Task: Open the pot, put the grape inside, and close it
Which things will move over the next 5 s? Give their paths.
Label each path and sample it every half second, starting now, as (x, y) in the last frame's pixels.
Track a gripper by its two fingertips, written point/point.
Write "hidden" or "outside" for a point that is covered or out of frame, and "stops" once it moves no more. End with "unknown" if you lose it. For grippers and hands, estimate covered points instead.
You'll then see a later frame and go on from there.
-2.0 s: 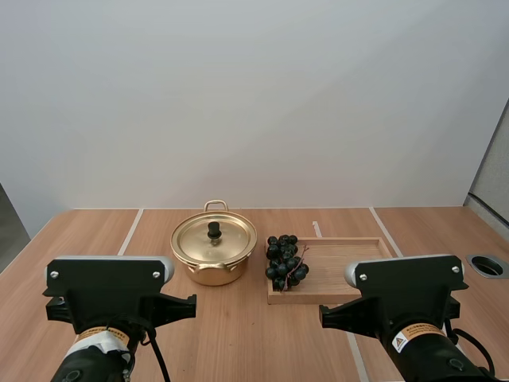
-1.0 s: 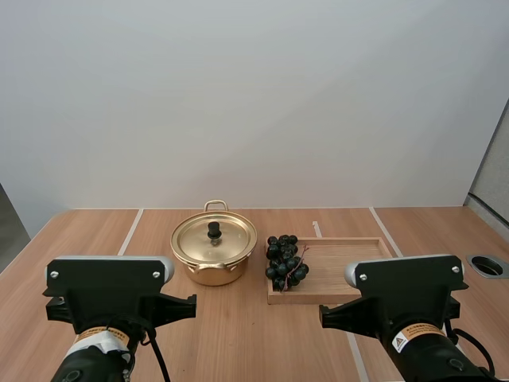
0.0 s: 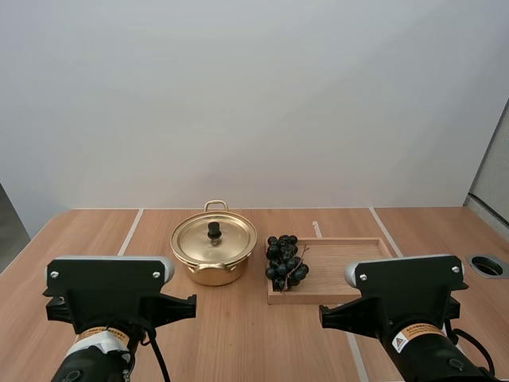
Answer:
robot's left gripper: (143, 274)/(143, 274) (143, 271)/(143, 271) (121, 201)/(121, 201) (101, 124)/(101, 124) (129, 136)/(129, 136) (148, 163)/(148, 163) (179, 150)/(187, 156) (181, 165)/(209, 189) (207, 198)/(231, 220) (208, 214)/(233, 232) (209, 223)/(234, 238)
robot's right gripper: (366, 283)/(366, 283) (366, 282)/(366, 282) (381, 218)/(381, 218) (387, 140)/(387, 140) (365, 137)/(365, 137) (331, 165)/(331, 165) (311, 168)/(341, 160) (307, 170)/(347, 158) stops

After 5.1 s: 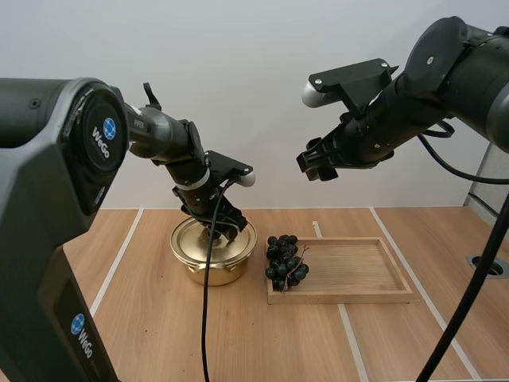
gold pot lid with black knob: (213, 238) (211, 236) (206, 229) (201, 194) (202, 146) (203, 126) (203, 123) (203, 112) (202, 93) (200, 74) (193, 20)
bunch of dark grapes: (285, 263) (285, 263) (285, 263) (285, 263) (285, 263) (285, 263) (283, 262) (281, 250) (280, 219) (280, 180) (241, 194)
robot's left gripper: (210, 225)/(234, 239) (211, 227)/(232, 238) (207, 221)/(216, 227) (204, 180)/(214, 187) (203, 123)/(215, 131) (202, 110)/(215, 118) (202, 107)/(215, 115) (202, 105)/(215, 113) (200, 77)/(214, 84) (197, 56)/(212, 64) outside
robot's right gripper: (309, 171)/(348, 159) (309, 171)/(348, 159) (309, 171)/(348, 159) (300, 217)/(335, 209) (276, 245)/(308, 238) (275, 270)/(306, 264) (277, 275)/(296, 272) (274, 272)/(292, 270) (283, 230)/(301, 225) (278, 190)/(296, 185) (245, 192)/(263, 187)

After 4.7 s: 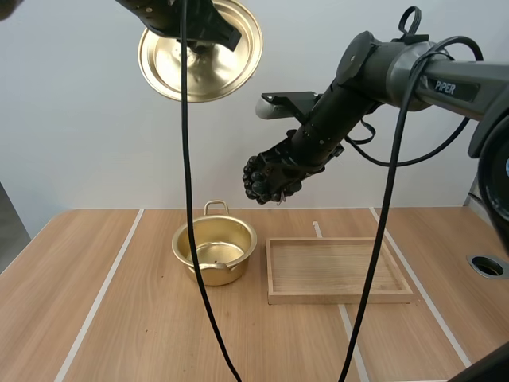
gold pot lid with black knob: (200, 49) (188, 2) (185, 1) (182, 0) stops
bunch of dark grapes: (270, 179) (221, 204) (220, 211) (219, 218) (220, 228) (218, 243) (211, 250) (209, 249) (208, 247) (208, 242) (208, 238)
robot's left gripper: (195, 31)/(210, 39) outside outside stops
robot's right gripper: (269, 186)/(287, 182) (225, 208)/(242, 202) (220, 226)/(236, 220) (218, 224)/(234, 219) (219, 235)/(234, 230) (221, 254)/(236, 249) (211, 268)/(226, 263) (213, 268)/(227, 261) (209, 263)/(233, 251) (212, 251)/(236, 237) (211, 241)/(235, 227)

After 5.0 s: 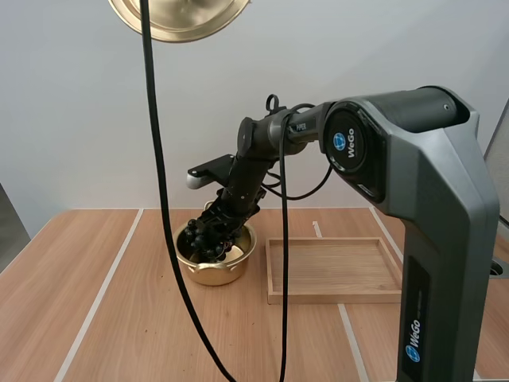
gold pot lid with black knob: (180, 0) (180, 0) (177, 0) (174, 0) (172, 0) (171, 0) (171, 0) (177, 12) (199, 73) (207, 137) (207, 184)
bunch of dark grapes: (208, 238) (213, 247) stops
robot's left gripper: outside outside outside outside outside outside outside outside (187, 38)/(204, 47) (203, 126)/(217, 132) (203, 171)/(216, 177)
robot's right gripper: (211, 241)/(235, 227) (219, 245)/(243, 229) (209, 222)/(235, 208) (210, 219)/(211, 219) (211, 238)/(211, 238) (212, 243)/(212, 243) (210, 213)/(210, 213) (280, 168)/(280, 168) (343, 155)/(343, 155) (347, 147)/(347, 147) (348, 142)/(348, 142)

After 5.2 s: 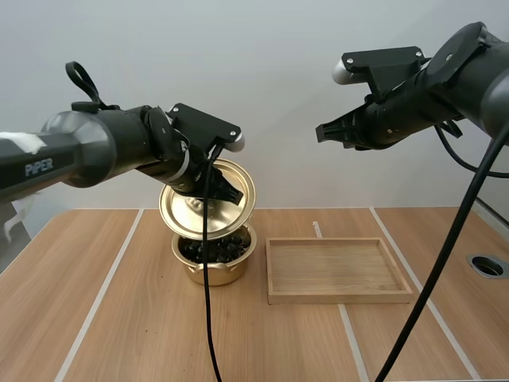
gold pot lid with black knob: (208, 199) (209, 224) (210, 232) (210, 234) (210, 236) stops
robot's left gripper: (206, 185)/(218, 191) (210, 212)/(221, 217) (211, 220)/(222, 226) (212, 223)/(223, 229) (213, 223)/(224, 228) (215, 224)/(225, 229) (208, 222)/(234, 234) (210, 164)/(238, 176) (203, 109)/(206, 110) (191, 74)/(192, 74) (151, 50)/(151, 50)
robot's right gripper: (348, 140)/(348, 140) (348, 140)/(348, 140) (348, 140)/(348, 140) (348, 141)/(348, 141) (348, 141)/(348, 141) (347, 142)/(347, 142) (347, 142)/(347, 142) (346, 143)/(346, 143) (346, 143)/(346, 143) (343, 142)/(343, 142) (333, 120)/(333, 120)

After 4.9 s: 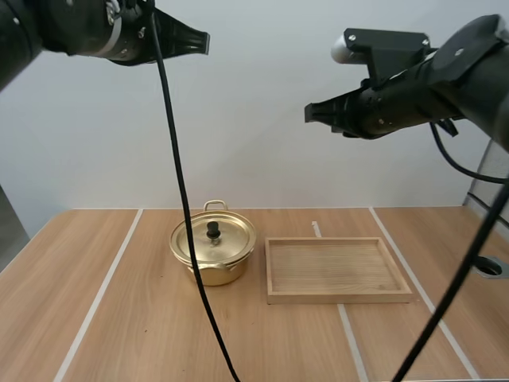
robot's left gripper: (159, 41)/(159, 41) (129, 104)/(129, 104) (104, 172)/(104, 172) (108, 202)/(108, 202) (133, 260)/(133, 260) (128, 275)/(129, 275) (128, 275)/(129, 275) (127, 275)/(127, 275) (124, 277)/(124, 277) (129, 271)/(129, 271) (139, 274)/(139, 274)
robot's right gripper: (337, 126)/(337, 126) (344, 139)/(344, 139) (355, 178)/(355, 178) (362, 214)/(362, 214) (357, 265)/(357, 265) (351, 278)/(351, 278) (353, 286)/(353, 286) (356, 282)/(356, 282) (375, 281)/(375, 281) stops

